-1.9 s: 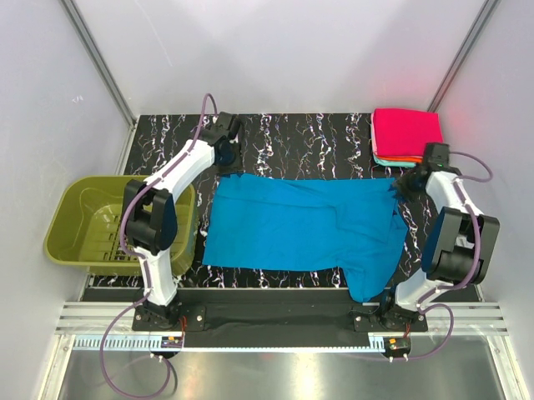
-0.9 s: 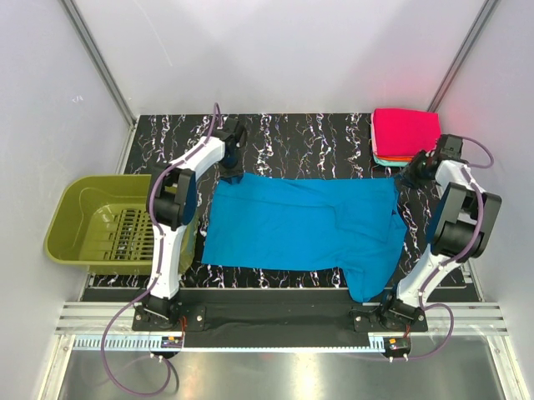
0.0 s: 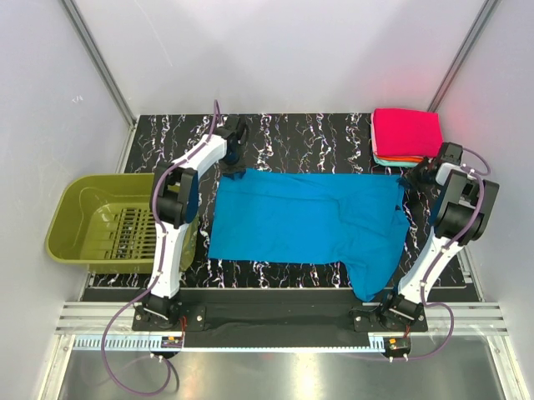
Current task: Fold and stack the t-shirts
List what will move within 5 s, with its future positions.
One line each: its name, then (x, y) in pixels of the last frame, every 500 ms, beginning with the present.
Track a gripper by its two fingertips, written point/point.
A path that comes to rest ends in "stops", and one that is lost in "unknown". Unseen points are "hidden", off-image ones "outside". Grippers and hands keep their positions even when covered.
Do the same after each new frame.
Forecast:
robot's left gripper: (232, 178)/(239, 177) (231, 168)/(240, 166) (238, 178)/(250, 177) (231, 233)/(241, 228) (224, 245)/(229, 234) (235, 244)/(239, 235) (211, 243)/(215, 231) (217, 237)/(222, 218) (218, 243)/(226, 223) (235, 252)/(245, 236) (233, 264)/(240, 252)
robot's right gripper: (399, 182)/(399, 182) (401, 175)/(404, 181) (394, 185)/(403, 198) (376, 204)/(387, 216) stops

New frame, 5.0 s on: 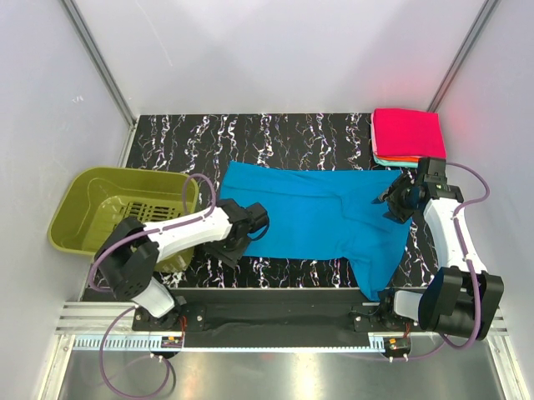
blue t-shirt: (315, 217) (315, 217) (315, 217) (315, 217) (315, 217) (316, 217) (318, 211) (318, 209) (319, 206) (319, 201) (320, 200)
robot's left gripper: (233, 264)/(240, 252) (239, 260)/(247, 247) (234, 262)/(241, 250) (238, 252)/(239, 250) (239, 250)/(239, 250) (239, 249)/(239, 249) (240, 236)/(240, 236) (234, 235)/(234, 235) (240, 222)/(240, 222) (240, 206)/(240, 206) (238, 195)/(238, 195)
robot's right gripper: (374, 202)/(384, 214) (374, 202)/(384, 214) (377, 212)/(386, 226) (374, 250)/(379, 266) (369, 258)/(373, 273) (370, 261)/(370, 261) (383, 236)/(383, 236) (385, 227)/(385, 227) (387, 219)/(387, 219) (389, 208)/(389, 208) (383, 200)/(383, 200)

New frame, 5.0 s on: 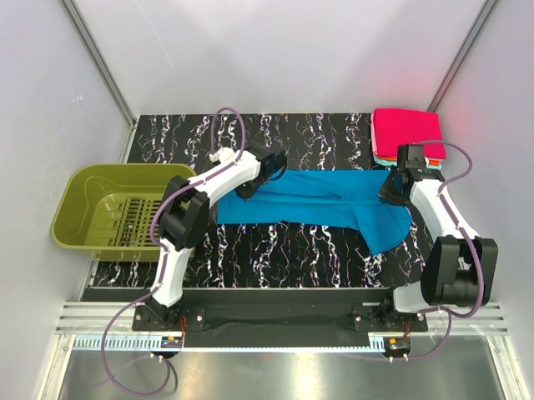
robot's left gripper: (238, 195)/(238, 195) (240, 195)/(240, 195) (241, 193)/(241, 193) (239, 196)/(239, 196) (237, 196)/(237, 196) (231, 193)/(236, 188) (247, 197)/(255, 195) (251, 204)/(251, 204) (240, 211)/(240, 211) (240, 212)/(241, 212) (243, 207)/(244, 207)
robot's right gripper: (383, 200)/(383, 200) (388, 200)/(388, 200) (388, 187)/(388, 187) (379, 173)/(379, 173) (376, 172)/(376, 172) (373, 181)/(375, 181) (396, 203)/(400, 208) (394, 223)/(396, 225) (402, 227)/(403, 228) (407, 228)/(410, 232) (391, 232)/(395, 240)

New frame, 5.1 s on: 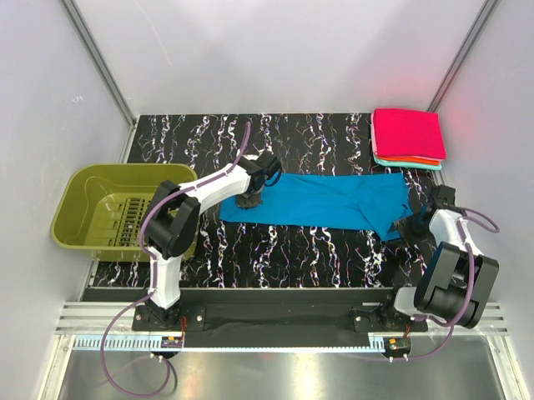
robot's left gripper: (243, 207)/(244, 207) (243, 208)/(244, 208) (238, 213)/(240, 213) (237, 212)/(238, 212) (236, 212)/(237, 212) (236, 212)/(237, 212) (236, 212)/(237, 212) (236, 212)/(237, 212) (239, 213)/(243, 213) (250, 206)/(256, 206) (239, 211)/(245, 211)
robot's right gripper: (390, 232)/(393, 241) (384, 227)/(387, 236) (390, 234)/(390, 234) (398, 236)/(398, 236) (406, 221)/(406, 221) (397, 207)/(397, 207) (395, 194)/(395, 194) (390, 191)/(390, 191) (390, 192)/(399, 194) (394, 211)/(394, 211) (403, 222)/(403, 222)

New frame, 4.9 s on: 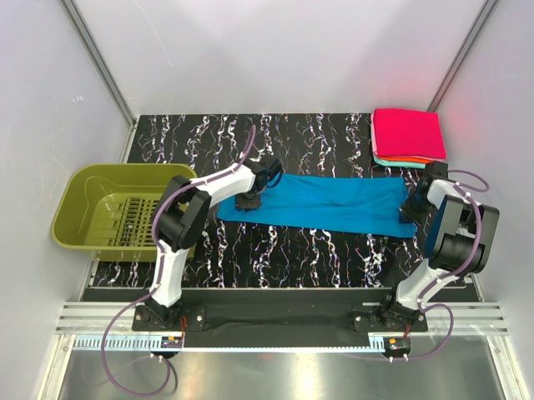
robot's left gripper: (239, 210)/(245, 210) (246, 207)/(253, 207) (247, 198)/(248, 199) (238, 195)/(243, 196) (236, 197)/(240, 199) (237, 198)/(237, 198) (234, 194)/(239, 197) (235, 190)/(238, 192) (236, 193)/(241, 196) (236, 197)/(241, 201) (237, 199)/(237, 199)
robot's right gripper: (402, 222)/(402, 222) (408, 223)/(408, 223) (414, 202)/(415, 203) (407, 194)/(408, 194) (405, 192)/(405, 192) stops

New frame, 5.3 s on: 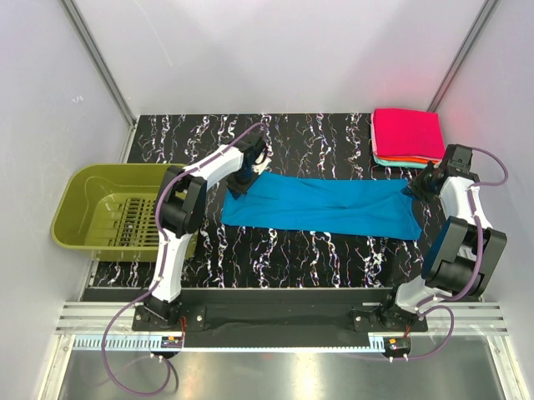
blue t-shirt: (321, 204) (320, 203) (317, 203) (315, 203) (313, 202) (313, 203) (311, 206) (320, 212) (329, 218) (321, 224) (310, 230)
robot's left gripper: (235, 197)/(236, 198) (235, 197)/(235, 197) (232, 193)/(232, 193) (229, 191)/(230, 191) (227, 184)/(233, 188) (260, 190)/(266, 194) (256, 219)/(263, 222) (267, 222)/(278, 227) (255, 226)/(262, 229) (235, 254)/(243, 258) (234, 274)/(243, 277)
robot's right gripper: (403, 191)/(404, 191) (403, 191)/(403, 191) (403, 192)/(403, 192) (402, 192)/(402, 193) (398, 192)/(399, 193) (371, 206)/(371, 206) (381, 223)/(381, 223) (406, 227)/(406, 227) (414, 208)/(414, 208) (380, 231)/(380, 231) (365, 215)/(365, 215)

